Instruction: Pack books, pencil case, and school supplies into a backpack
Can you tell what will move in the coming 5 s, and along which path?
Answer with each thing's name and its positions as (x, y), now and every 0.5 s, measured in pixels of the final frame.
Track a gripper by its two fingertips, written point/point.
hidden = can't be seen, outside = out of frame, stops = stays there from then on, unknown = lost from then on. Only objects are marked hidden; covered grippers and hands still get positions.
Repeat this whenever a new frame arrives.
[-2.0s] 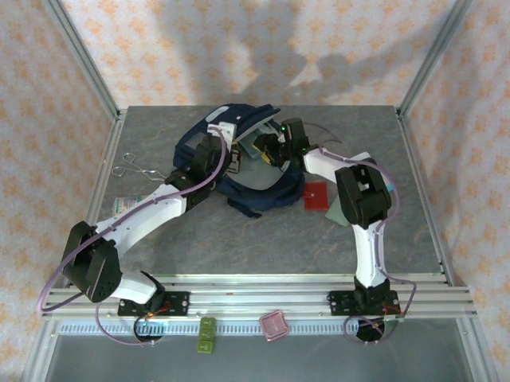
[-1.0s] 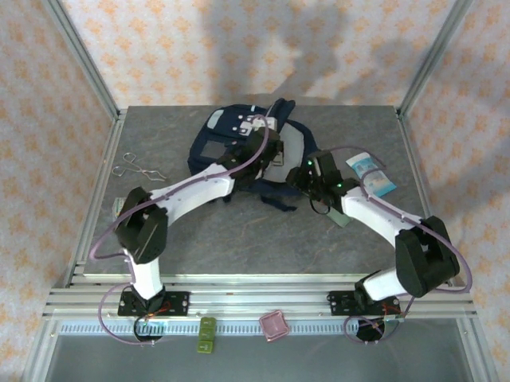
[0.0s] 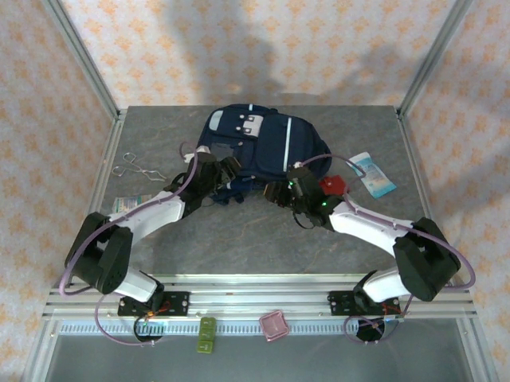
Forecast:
right gripper: (265, 193)/(275, 203) (265, 192)/(276, 201) (267, 193)/(277, 203) (259, 187)/(269, 196) (252, 180)/(260, 188) (247, 175)/(255, 183) (251, 178)/(258, 184) (249, 177)/(258, 182) stops

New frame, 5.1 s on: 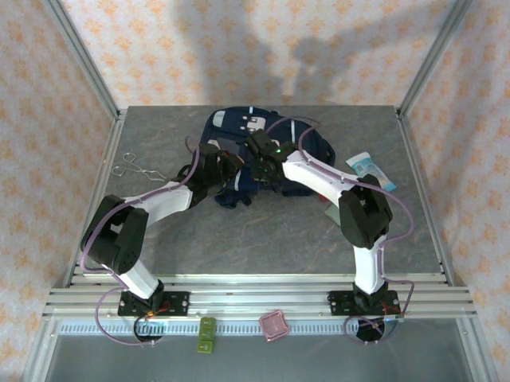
navy blue backpack: (263, 154) (263, 154) (263, 154) (256, 152) (248, 149) stops
left gripper: (244, 164)/(230, 185) (244, 164)/(230, 185) (243, 164)/(230, 185) (233, 158)/(221, 177) (225, 146)/(213, 165) (238, 156)/(227, 173) (248, 164)/(237, 179) (245, 164)/(233, 179) (245, 158)/(234, 174) stops
right gripper: (253, 177)/(262, 181) (251, 177)/(261, 182) (280, 179)/(288, 183) (274, 180)/(284, 182) (252, 186)/(262, 190) (254, 190)/(264, 195) (257, 194)/(266, 200) (261, 193)/(269, 198) (261, 189)/(267, 194) (261, 187)/(267, 195) (256, 178)/(263, 188)

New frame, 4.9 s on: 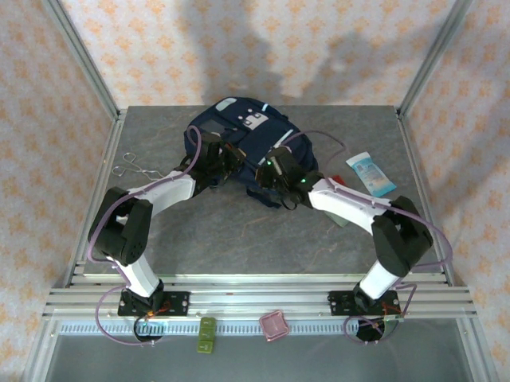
navy blue backpack: (249, 148) (249, 148) (249, 148) (247, 150) (245, 151) (249, 152) (252, 153) (256, 153) (259, 154) (263, 155) (267, 155)
left gripper: (245, 157)/(235, 173) (245, 157)/(235, 173) (245, 157)/(235, 173) (245, 159)/(233, 175) (244, 161)/(232, 177) (243, 166)/(231, 181) (243, 170)/(230, 185) (241, 167)/(229, 181) (239, 164)/(228, 177) (240, 164)/(229, 177) (243, 170)/(232, 184)
right gripper: (257, 176)/(262, 187) (255, 187)/(264, 193) (252, 188)/(260, 192) (267, 186)/(274, 190) (281, 184)/(288, 189) (265, 191)/(272, 196) (248, 199)/(256, 204) (259, 198)/(267, 203) (270, 197)/(277, 201) (272, 198)/(279, 201) (260, 200)/(267, 204)

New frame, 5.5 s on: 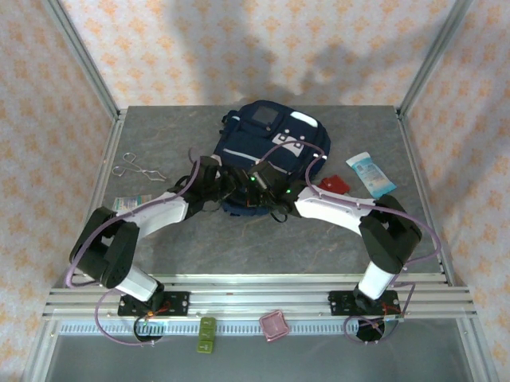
red wallet: (333, 189) (333, 189) (333, 189) (332, 189) (331, 190) (330, 191) (331, 198) (333, 209) (334, 220) stops
pale green wallet: hidden hidden hidden (342, 209) (342, 210) (342, 211) (345, 215) (351, 221) (357, 228) stops
left gripper: (247, 177)/(236, 191) (242, 171)/(230, 186) (236, 165)/(224, 181) (231, 159)/(218, 176) (234, 166)/(221, 182) (237, 172)/(224, 187) (239, 173)/(227, 188) (239, 171)/(231, 184) (240, 168)/(234, 181) (242, 175)/(236, 189) (243, 177)/(237, 191)
right gripper: (248, 202)/(256, 206) (248, 203)/(256, 207) (248, 204)/(256, 208) (248, 205)/(257, 209) (262, 198)/(270, 202) (276, 191)/(283, 195) (278, 185)/(286, 190) (272, 179)/(281, 186) (266, 174)/(277, 182) (260, 168)/(272, 179) (262, 165)/(272, 176)

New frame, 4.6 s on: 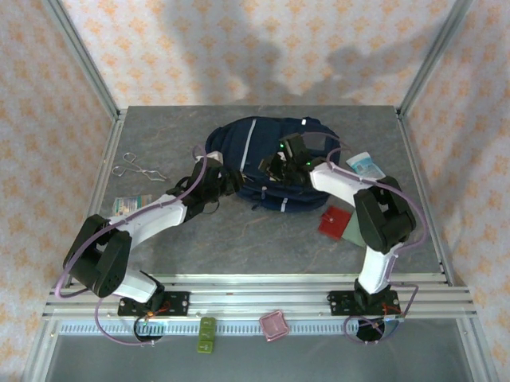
navy blue backpack: (273, 163) (274, 159) (273, 160) (273, 160) (273, 160) (275, 160) (278, 161) (279, 161) (280, 161) (278, 158) (269, 152)
left gripper: (242, 177)/(237, 191) (243, 177)/(237, 191) (246, 166)/(241, 179) (259, 172)/(255, 187) (256, 171)/(254, 186) (246, 162)/(243, 177) (243, 157)/(241, 171) (243, 161)/(239, 176) (241, 163)/(237, 179) (241, 166)/(238, 182) (242, 174)/(240, 191)
right gripper: (259, 167)/(271, 178) (262, 165)/(273, 175) (268, 157)/(278, 169) (267, 157)/(278, 169) (268, 157)/(279, 169) (268, 157)/(279, 169) (268, 159)/(279, 171) (269, 159)/(279, 171) (269, 160)/(279, 172) (271, 158)/(281, 170) (274, 152)/(284, 162)

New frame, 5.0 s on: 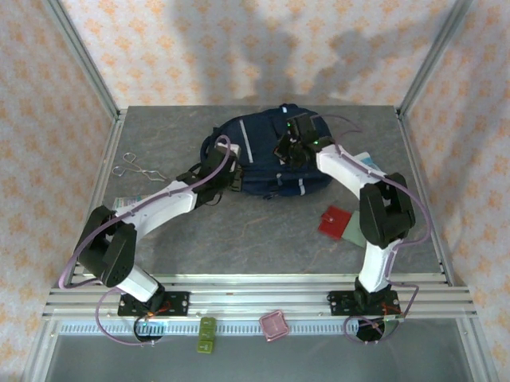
left gripper: (242, 174)/(240, 191) (250, 179)/(246, 197) (250, 181)/(247, 199) (256, 182)/(250, 199) (257, 181)/(250, 198) (257, 180)/(251, 197) (256, 179)/(251, 196) (255, 179)/(249, 196) (255, 177)/(251, 194) (256, 178)/(252, 195) (246, 175)/(244, 192)
right gripper: (274, 152)/(284, 162) (278, 151)/(292, 164) (269, 159)/(283, 172) (268, 160)/(282, 173) (268, 160)/(281, 173) (268, 160)/(281, 173) (268, 161)/(281, 173) (267, 163)/(281, 177) (266, 164)/(281, 178) (266, 168)/(277, 178) (266, 168)/(277, 178)

